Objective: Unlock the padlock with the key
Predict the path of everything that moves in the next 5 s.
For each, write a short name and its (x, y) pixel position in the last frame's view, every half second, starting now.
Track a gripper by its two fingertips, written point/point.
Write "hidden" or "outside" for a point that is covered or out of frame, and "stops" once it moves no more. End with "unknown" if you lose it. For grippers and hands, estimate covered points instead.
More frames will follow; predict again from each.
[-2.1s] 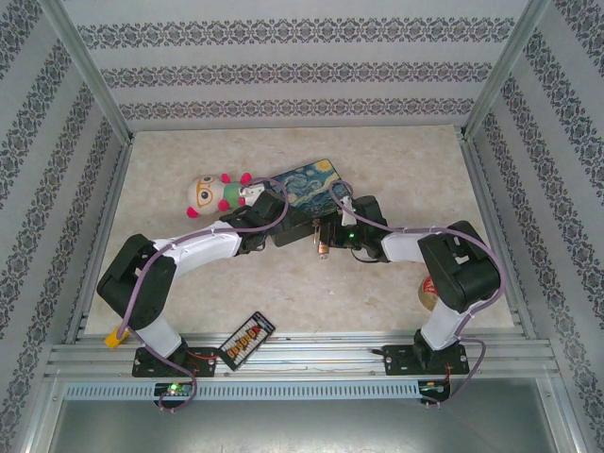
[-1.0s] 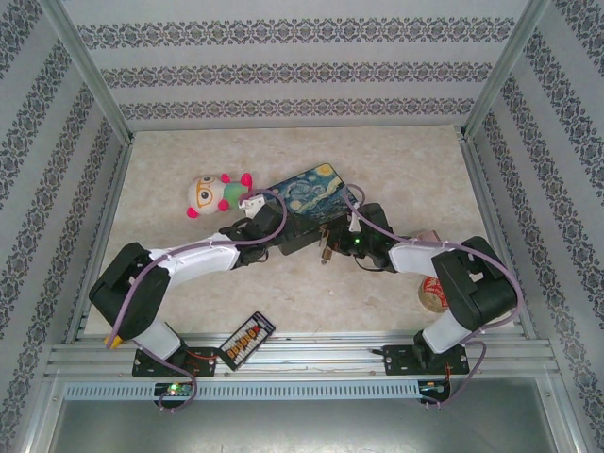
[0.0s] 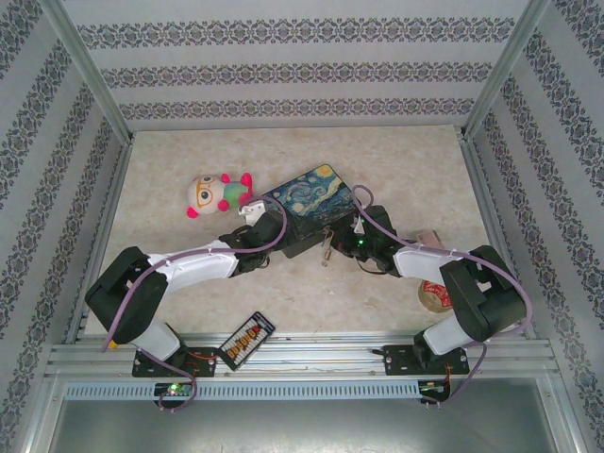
brass padlock: (328, 247) (330, 246) (332, 244) (333, 241) (333, 239) (334, 236) (338, 227) (338, 227) (339, 232) (341, 235) (351, 236)
small metal key: (325, 262) (325, 260) (326, 258) (326, 256) (326, 253) (327, 250) (329, 241) (329, 241) (329, 245) (330, 248) (340, 248)
robot's left gripper: (257, 237)/(288, 227) (258, 237)/(288, 227) (258, 236)/(290, 228) (259, 237)/(290, 229) (258, 238)/(289, 230) (258, 238)/(289, 230) (257, 238)/(288, 231) (257, 239)/(288, 231) (248, 239)/(280, 232) (266, 230)/(300, 230) (262, 238)/(295, 236)
robot's right gripper: (332, 240)/(332, 240) (334, 238)/(334, 238) (335, 237)/(336, 237) (337, 234)/(337, 235) (337, 233)/(337, 233) (338, 229)/(338, 229) (343, 222)/(343, 223) (343, 222)/(343, 222) (343, 230)/(343, 230) (346, 234)/(346, 234) (353, 231)/(353, 231)

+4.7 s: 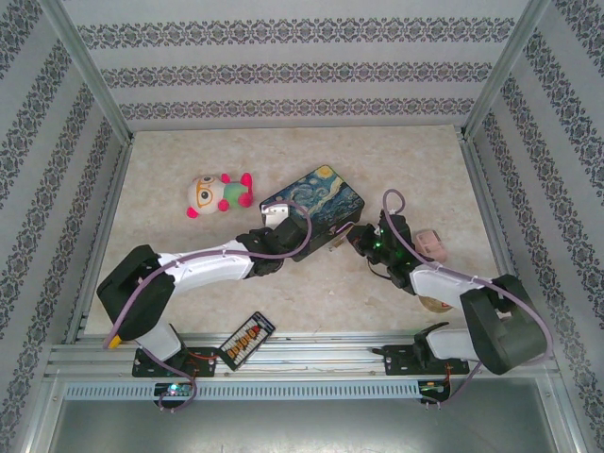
Starry Night tin box: (312, 212) (305, 214) (297, 212) (301, 211) (305, 209) (308, 208) stops
brass padlock: (343, 235) (356, 236) (383, 260) (369, 262) (356, 264) (347, 267) (348, 270) stops
small metal key: (331, 248) (345, 248) (379, 275) (367, 276) (354, 278) (346, 281) (349, 285) stops
robot's left gripper: (266, 236)/(300, 235) (252, 239)/(285, 236) (234, 235)/(267, 229) (241, 228)/(274, 225) (253, 220)/(285, 218) (267, 213)/(298, 212) (256, 208)/(288, 205) (231, 211)/(264, 205) (190, 225)/(224, 216) (146, 246)/(182, 232) (145, 244)/(182, 232)
robot's right gripper: (348, 232)/(348, 233) (360, 230)/(360, 230) (384, 252)/(385, 252) (387, 258)/(387, 258) (370, 257)/(371, 257) (345, 257)/(345, 257) (352, 266)/(353, 266) (351, 262)/(361, 263) (369, 235)/(385, 237) (385, 228)/(419, 233) (417, 211)/(454, 221)

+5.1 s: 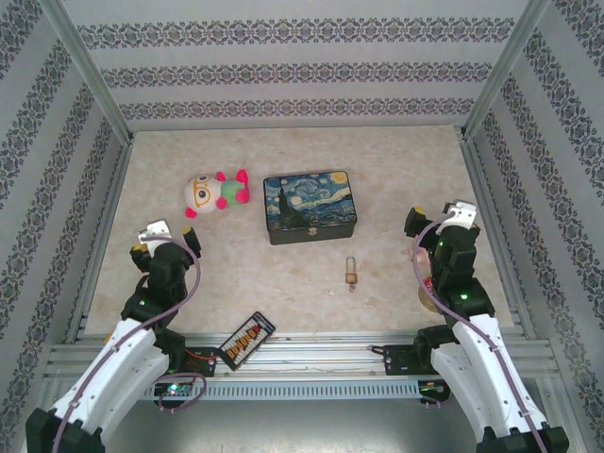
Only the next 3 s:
robot's left gripper: (147, 242)/(184, 231) (160, 227)/(194, 220) (174, 221)/(207, 219) (177, 218)/(208, 218) (187, 207)/(217, 211) stops
robot's right gripper: (420, 209)/(457, 219) (418, 210)/(454, 220) (419, 205)/(454, 215) (415, 205)/(448, 215) (409, 206)/(441, 213) (391, 205)/(422, 206) (387, 205)/(418, 204)

